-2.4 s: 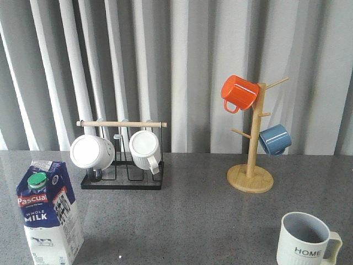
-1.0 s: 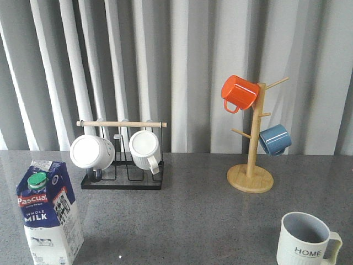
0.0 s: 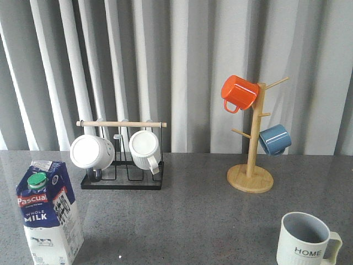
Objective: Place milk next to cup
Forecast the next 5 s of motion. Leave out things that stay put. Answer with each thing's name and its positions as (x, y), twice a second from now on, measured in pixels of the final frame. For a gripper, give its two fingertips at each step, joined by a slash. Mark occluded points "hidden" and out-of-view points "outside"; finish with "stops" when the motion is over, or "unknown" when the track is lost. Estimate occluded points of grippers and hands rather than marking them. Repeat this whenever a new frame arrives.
white HOME mug: (306, 243) (306, 243) (306, 243) (306, 243) (306, 243) (291, 239) (228, 227) (214, 252) stops
robot's right gripper: outside outside outside outside outside (335, 242)/(336, 242) (248, 223)/(249, 222) (238, 258)/(242, 256) (243, 262)/(263, 253) (340, 255)/outside outside

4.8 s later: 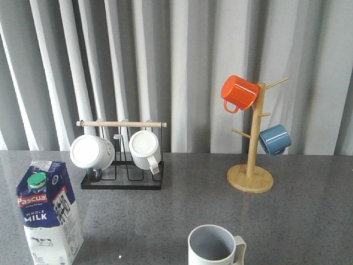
blue and white milk carton: (50, 214) (50, 214) (50, 214) (50, 214) (50, 214) (50, 214) (50, 214) (51, 213) (82, 180) (113, 147) (141, 186)
robot's left gripper: outside outside outside outside outside/(17, 117) (14, 148)/(43, 149) (21, 160)/(49, 160) (28, 179)/(55, 180) (36, 190)/(53, 191) (86, 127)/(101, 125) (129, 167)/(144, 168)

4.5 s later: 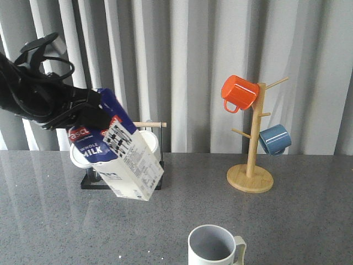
blue and white milk carton: (115, 146) (142, 189) (158, 215) (157, 217) (158, 219) (160, 221) (162, 222) (165, 222) stops
robot's left gripper: (89, 126)/(104, 124) (131, 168)/(146, 170) (147, 190)/(162, 193) (147, 191)/(162, 195) (148, 193)/(163, 197) (150, 194)/(170, 198) (148, 190)/(171, 194) (137, 159)/(162, 161) (61, 79)/(87, 81) outside outside

